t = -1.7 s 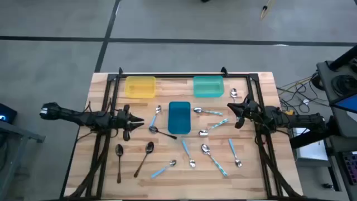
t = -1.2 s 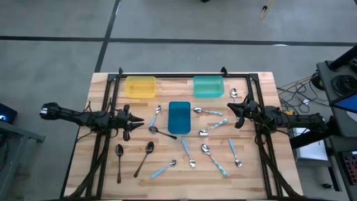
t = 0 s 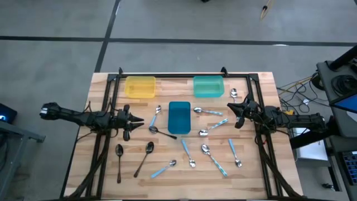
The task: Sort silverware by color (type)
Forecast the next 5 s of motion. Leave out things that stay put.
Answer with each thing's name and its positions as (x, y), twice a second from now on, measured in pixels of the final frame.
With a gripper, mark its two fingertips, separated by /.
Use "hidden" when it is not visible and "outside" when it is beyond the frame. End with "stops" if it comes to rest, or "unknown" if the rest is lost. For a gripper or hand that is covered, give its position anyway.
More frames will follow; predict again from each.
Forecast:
robot's left gripper: (144, 121)/(144, 123) (144, 121)/(144, 123) (144, 121)/(144, 123) (144, 121)/(144, 123) (144, 121)/(144, 123) (144, 121)/(144, 123) (144, 121)/(144, 123) (143, 117)/(143, 120) (135, 107)/(135, 109) (139, 102)/(139, 104) (147, 101)/(148, 103)
robot's right gripper: (226, 106)/(226, 106) (226, 106)/(226, 106) (226, 106)/(226, 106) (226, 106)/(226, 106) (226, 106)/(226, 106) (226, 106)/(226, 106) (226, 106)/(226, 106) (226, 106)/(226, 106) (226, 106)/(226, 106) (222, 99)/(222, 99) (221, 104)/(221, 104)

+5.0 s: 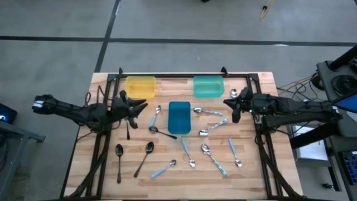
robot's left gripper: (147, 101)/(148, 103) (145, 105)/(146, 108) (148, 108)/(149, 111) (149, 107)/(150, 110) (146, 100)/(148, 102) (146, 96)/(148, 99) stops
robot's right gripper: (221, 104)/(221, 104) (214, 119)/(214, 119) (213, 123)/(213, 123) (213, 117)/(213, 117) (214, 121)/(214, 121) (215, 123)/(215, 123) (214, 128)/(213, 123) (210, 129)/(209, 124) (211, 130)/(209, 125) (211, 131)/(210, 127) (212, 129)/(212, 129)

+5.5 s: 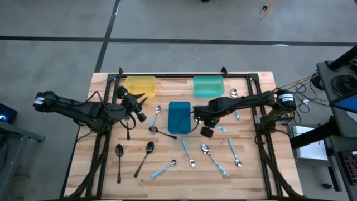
spoon with blue patterned handle: (210, 124) (196, 119) (187, 117) (178, 117) stops
robot's left gripper: (145, 93)/(147, 96) (142, 92)/(144, 95) (141, 93)/(143, 96) (138, 92)/(140, 94) stops
robot's right gripper: (206, 124)/(207, 124) (193, 117)/(193, 117) (185, 114)/(185, 114) (177, 115)/(177, 115) (177, 118)/(178, 118) (178, 116)/(178, 116) stops

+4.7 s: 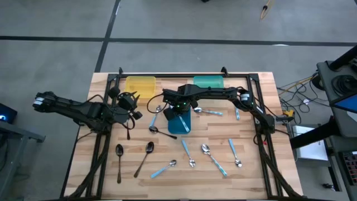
robot's right gripper: (178, 115)/(178, 115) (178, 116)/(178, 115) (177, 116)/(177, 116) (177, 117)/(177, 117) (176, 117)/(177, 116) (176, 117)/(177, 116) (174, 117)/(178, 115) (173, 116)/(177, 114) (176, 116)/(179, 114) (174, 113)/(178, 111) (177, 109)/(179, 105)

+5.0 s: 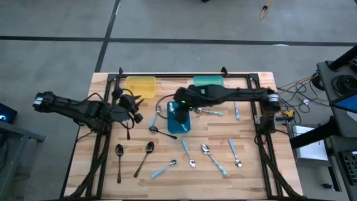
robot's left gripper: (141, 96)/(143, 99) (151, 115)/(152, 117) (152, 126)/(153, 127) (151, 126)/(153, 128) (152, 126)/(154, 128) (137, 127)/(139, 128) (128, 128)/(130, 129) (127, 125)/(130, 126) stops
robot's right gripper: (177, 109)/(179, 105) (188, 112)/(189, 108) (194, 112)/(195, 108) (194, 118)/(195, 113) (199, 116)/(199, 112) stops

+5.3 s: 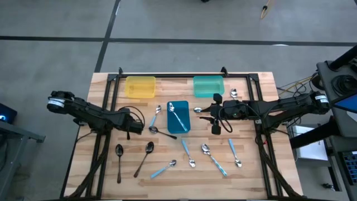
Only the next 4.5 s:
black spoon: (126, 119) (127, 121) (128, 122) (129, 123) (131, 122) (135, 112) (136, 93) (133, 77) (135, 79) (137, 80)
robot's left gripper: (125, 123)/(130, 123) (127, 123)/(131, 124) (128, 124)/(132, 124) (130, 124)/(131, 124) (132, 124)/(132, 124) (138, 115)/(138, 115) (138, 86)/(138, 86) (133, 76)/(133, 76) (132, 81)/(132, 81) (135, 81)/(135, 81)

